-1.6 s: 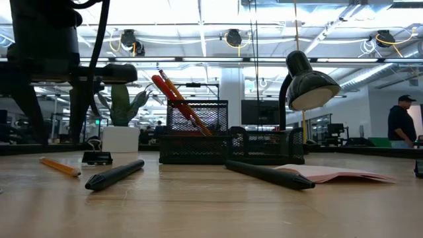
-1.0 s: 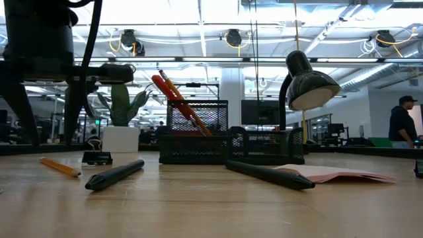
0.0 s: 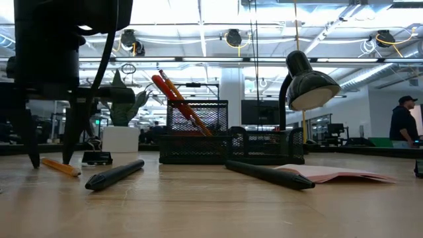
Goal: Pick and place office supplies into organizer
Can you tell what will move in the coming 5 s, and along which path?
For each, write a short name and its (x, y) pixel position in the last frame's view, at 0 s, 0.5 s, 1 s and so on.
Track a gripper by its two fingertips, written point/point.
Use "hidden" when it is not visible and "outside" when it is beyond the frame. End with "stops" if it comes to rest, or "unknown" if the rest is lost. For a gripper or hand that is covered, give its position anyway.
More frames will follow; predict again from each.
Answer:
left gripper: (36, 168)/(65, 165) (38, 168)/(67, 165) (36, 166)/(65, 165) (32, 165)/(61, 164) (33, 166)/(61, 164) (33, 167)/(61, 164) (35, 166)/(61, 164) (41, 166)/(61, 164) (50, 166)/(60, 165) stops

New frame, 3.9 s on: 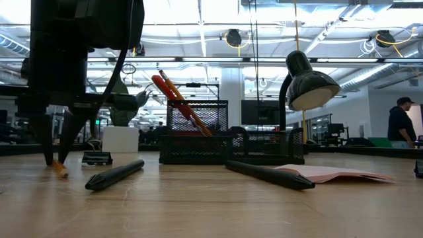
left gripper: (50, 166)/(60, 165) (49, 166)/(60, 165) (49, 165)/(61, 165) (49, 165)/(61, 165) (51, 156)/(63, 155) (51, 146)/(63, 146) (52, 144)/(63, 144) (49, 143)/(68, 144) (42, 150)/(69, 152) (34, 164)/(65, 164) (40, 163)/(69, 164)

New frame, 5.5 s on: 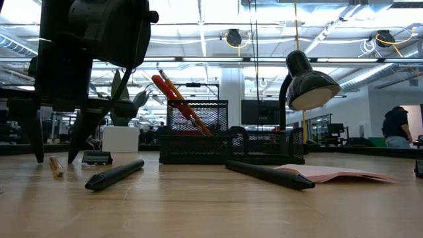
yellow pencil: (56, 167) (58, 167) (61, 167) (67, 166) (63, 163) (52, 159) (43, 147) (50, 88) (78, 62) (101, 49) (133, 11)
left gripper: (40, 163)/(69, 164) (48, 163)/(69, 164) (55, 163)/(69, 164) (58, 164)/(69, 163) (54, 162)/(65, 162) (46, 158)/(58, 159) (42, 145)/(53, 146) (54, 91)/(64, 96) (82, 69)/(92, 72) (105, 56)/(114, 58) (135, 26)/(142, 26)

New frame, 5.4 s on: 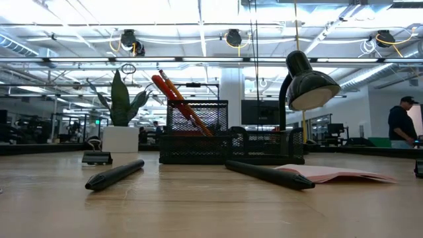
yellow pencil: hidden hidden hidden hidden (181, 1) (191, 3) (198, 19) (199, 35) (198, 44) (204, 61) (207, 65)
left gripper: outside outside outside outside outside outside outside (197, 12)/(203, 13) (195, 22)/(202, 22) (201, 36)/(208, 36) (204, 40)/(210, 39)

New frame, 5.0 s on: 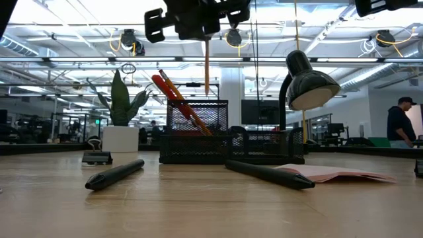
yellow pencil: (207, 65) (210, 73) (213, 77) (216, 80) (217, 82) (220, 92) (222, 95) (223, 96) (223, 98) (224, 100) (224, 102)
left gripper: (204, 40)/(210, 39) (208, 46)/(215, 46) (212, 50)/(218, 49) (213, 51)/(220, 50) (215, 52)/(221, 51) (218, 59)/(225, 59) (222, 61)/(228, 61) (223, 63)/(230, 63) (224, 66)/(231, 66) (224, 69)/(231, 69) (224, 71)/(232, 71)
right gripper: (362, 15)/(391, 9) (362, 17)/(391, 11) (362, 18)/(391, 12) (362, 19)/(391, 13) (362, 19)/(391, 13) (362, 19)/(391, 13) (362, 19)/(391, 13) (362, 21)/(392, 15) (364, 27)/(393, 23) (365, 34)/(394, 31) (366, 40)/(395, 37)

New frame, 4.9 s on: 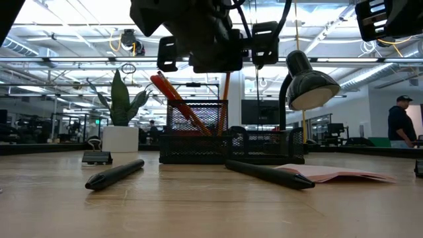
yellow pencil: (224, 102) (224, 102) (224, 104) (212, 110) (206, 113) stops
left gripper: (225, 71)/(232, 71) (221, 71)/(234, 71) (219, 70)/(236, 70) (219, 70)/(236, 70) (225, 44)/(242, 44) (234, 11)/(250, 11) outside outside outside outside (70, 50)/(79, 48)
right gripper: (366, 40)/(395, 37) (366, 40)/(395, 37) (366, 40)/(395, 37) (366, 40)/(395, 37) (366, 40)/(395, 37) (365, 35)/(395, 32) (362, 13)/(391, 5) outside outside outside outside

